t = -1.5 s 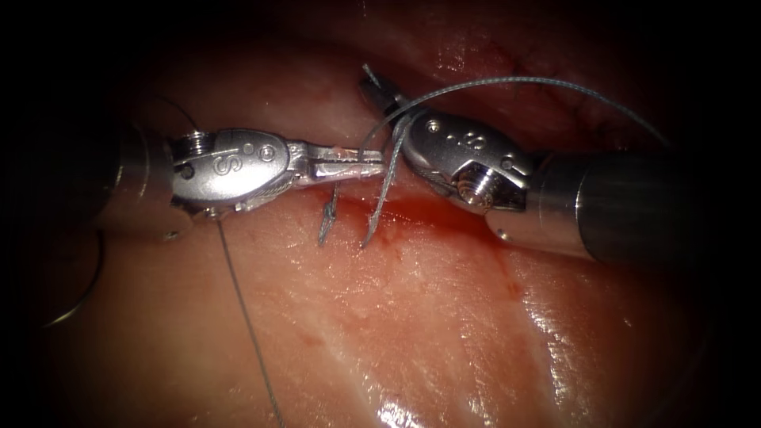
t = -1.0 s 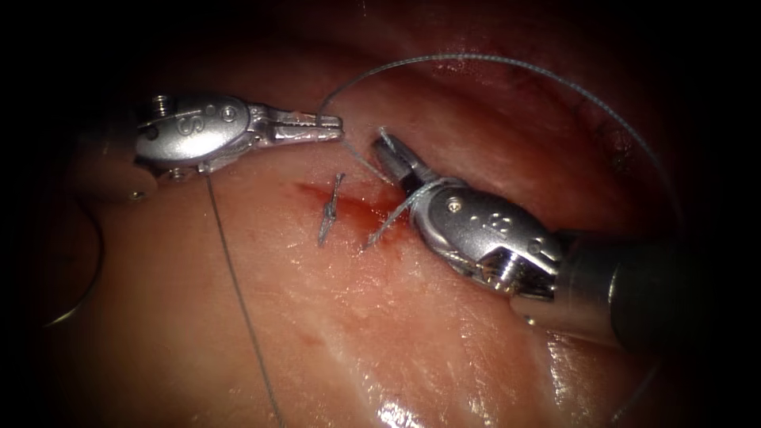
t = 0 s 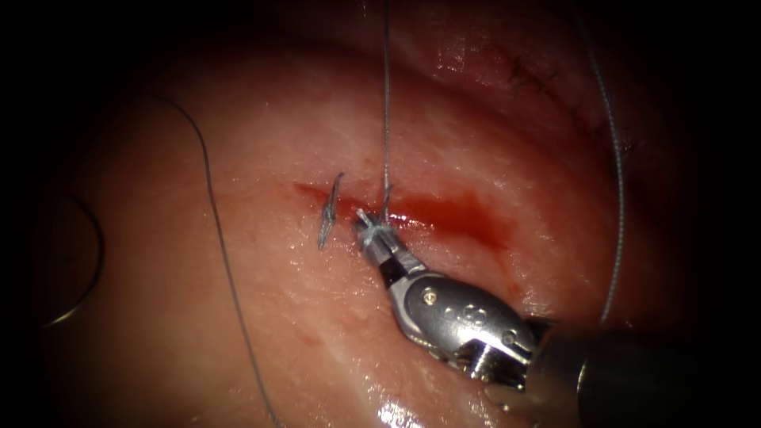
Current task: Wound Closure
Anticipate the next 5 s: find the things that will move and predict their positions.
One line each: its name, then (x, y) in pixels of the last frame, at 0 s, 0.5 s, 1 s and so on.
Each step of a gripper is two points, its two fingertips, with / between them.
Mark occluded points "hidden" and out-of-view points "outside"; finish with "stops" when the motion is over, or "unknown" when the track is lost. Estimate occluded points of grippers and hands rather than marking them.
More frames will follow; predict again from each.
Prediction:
gray-blue suture thread: (388, 196) (386, 201) (384, 206) (380, 210) (376, 214) (380, 212) (380, 214) (377, 228) stops
right gripper: (356, 222)/(364, 213) (349, 246)/(357, 237) (341, 270)/(350, 260) (330, 292)/(338, 283) (319, 309)/(327, 300) (283, 378)/(337, 317) (271, 421)/(316, 335) (297, 269)/(340, 191) (310, 219)/(349, 153) (312, 156)/(347, 107) (313, 135)/(341, 86)

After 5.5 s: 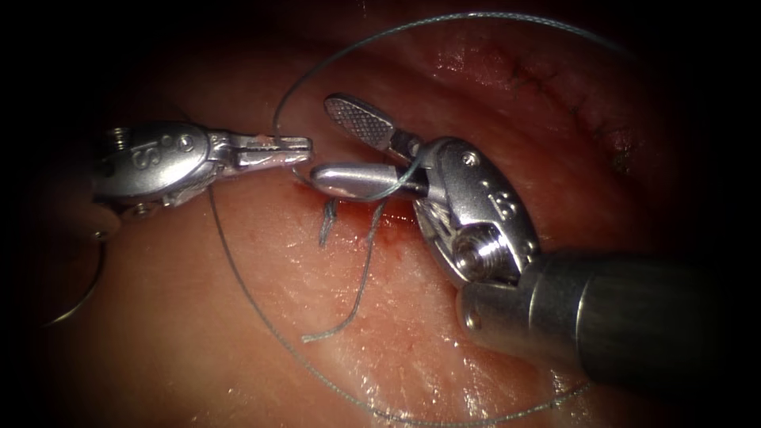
gray-blue suture thread: (380, 220) (385, 221) (383, 223) (380, 225) (380, 228) (380, 232) (380, 238) (375, 238) (364, 240) (357, 240) (354, 239)
left gripper: (312, 143)/(312, 155) (329, 127)/(329, 140) (338, 141)/(338, 155) (346, 156)/(346, 170) (336, 175)/(335, 190) (301, 230)/(300, 246) (232, 339)/(230, 354) (220, 402)/(219, 417) outside outside outside
right gripper: (312, 177)/(328, 101) (321, 257)/(302, 171) (327, 307)/(296, 232) (333, 358)/(290, 294) (322, 347)/(301, 315) (332, 308)/(325, 296) (373, 228)/(369, 216) (392, 194)/(387, 182) (397, 180)/(393, 167) (401, 157)/(397, 144) (411, 149)/(412, 119)

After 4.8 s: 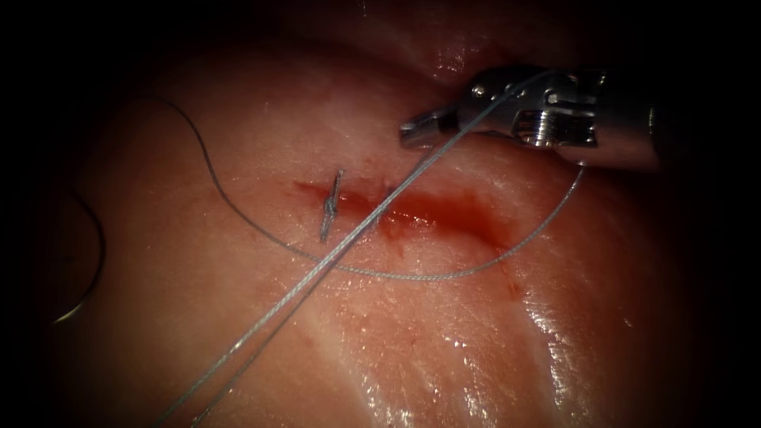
gray-blue suture thread: (354, 240) (352, 238) (363, 238) (378, 223) (375, 205) (366, 195) (369, 191) (377, 192) (384, 193) (389, 195) (391, 197)
left gripper: outside outside outside (277, 395)/(272, 412) (387, 196)/(385, 225) (423, 52)/(422, 72) (411, 43)/(408, 58) (402, 65)/(399, 79) (392, 87)/(390, 100) (381, 112)/(378, 125) (367, 139)/(365, 152)
right gripper: (403, 143)/(400, 130) (424, 158)/(431, 102) (489, 124)/(501, 66) (483, 109)/(503, 52) (337, 156)/(370, 92) (267, 198)/(305, 125) (266, 209)/(306, 132) (272, 207)/(315, 129) (277, 205)/(324, 126) (320, 177)/(370, 116) (388, 131)/(441, 102)

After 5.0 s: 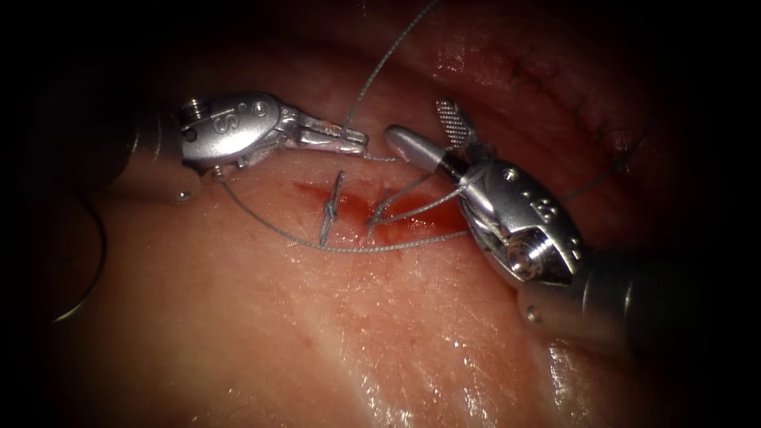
gray-blue suture thread: (391, 197) (394, 196) (396, 195) (397, 194) (392, 198) (386, 200) (379, 202) (380, 202) (379, 203) (376, 205) (373, 207)
left gripper: (367, 139)/(365, 152) (382, 140)/(379, 153) (396, 141)/(393, 154) (404, 134)/(401, 146) (385, 94)/(382, 106) (373, 70)/(371, 82) outside outside outside outside outside
right gripper: (388, 131)/(441, 102) (388, 138)/(440, 113) (389, 145)/(439, 123) (389, 154)/(432, 136) (385, 167)/(407, 154) (367, 195)/(376, 186) (328, 246)/(339, 237) (333, 254)/(343, 245) (326, 280)/(343, 261) (304, 332)/(340, 289) (292, 356)/(343, 295)

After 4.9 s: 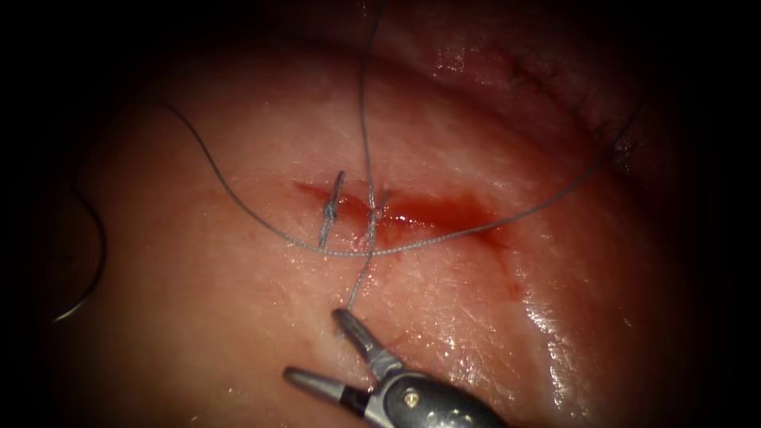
gray-blue suture thread: (373, 207) (374, 207) (375, 206) (376, 204) (378, 203) (380, 202) (382, 202) (388, 202) (387, 202) (387, 213) (390, 229)
right gripper: (285, 373)/(337, 311) (317, 287)/(368, 228) (340, 211)/(391, 154) (328, 170)/(378, 119) (315, 146)/(363, 99) (299, 151)/(348, 104) (292, 165)/(330, 125) (314, 169)/(335, 140) (344, 206)/(387, 148) (402, 254)/(445, 193) (452, 283)/(491, 222)

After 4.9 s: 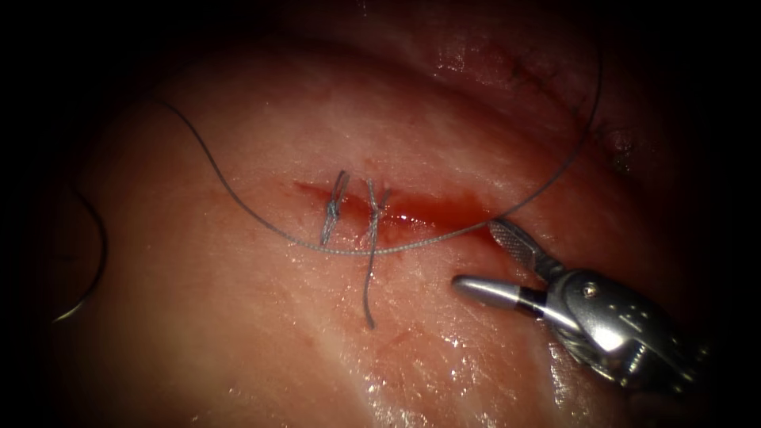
left gripper: outside outside (345, 193)/(338, 308) (368, 231)/(361, 334) (392, 270)/(387, 352) (397, 276)/(394, 309) (398, 262)/(396, 276) (398, 237)/(395, 252) (398, 214)/(395, 229) (396, 193)/(393, 208) (396, 183)/(394, 197)
right gripper: (453, 283)/(492, 222) (446, 283)/(486, 222) (439, 283)/(479, 222) (434, 279)/(474, 218) (431, 275)/(470, 214) (434, 278)/(472, 217) (410, 281)/(439, 213) (367, 274)/(388, 200) (329, 256)/(350, 185) (300, 244)/(325, 180) (282, 239)/(310, 178)

